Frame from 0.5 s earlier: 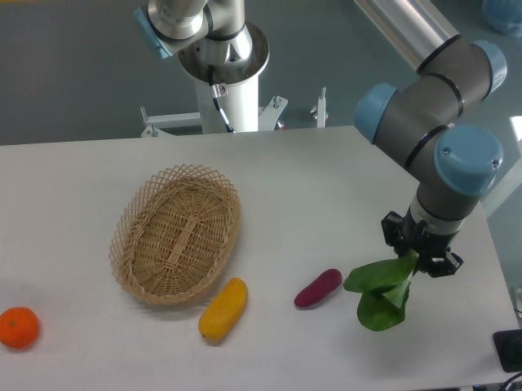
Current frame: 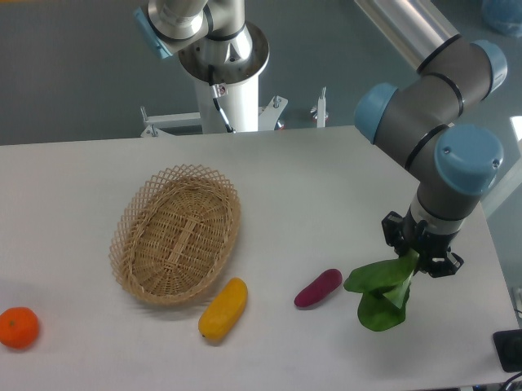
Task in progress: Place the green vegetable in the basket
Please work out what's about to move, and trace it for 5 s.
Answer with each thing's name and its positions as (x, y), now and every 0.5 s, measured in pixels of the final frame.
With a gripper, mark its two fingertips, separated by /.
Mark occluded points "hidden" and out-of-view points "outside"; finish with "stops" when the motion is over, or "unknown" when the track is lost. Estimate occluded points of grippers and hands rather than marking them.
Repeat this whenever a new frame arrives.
green bok choy: (388, 287) (338, 282) (287, 277) (237, 273) (192, 253) (160, 247) (154, 249) stops
gripper: (410, 268)/(408, 267) (401, 268)/(398, 267) (336, 271)/(334, 269) (267, 258)/(265, 256) (215, 244)/(212, 240) (186, 238)/(182, 231) (179, 254)/(168, 228) (190, 264)/(173, 225) (244, 284)/(218, 246) (330, 300)/(293, 265) (385, 296)/(349, 259)

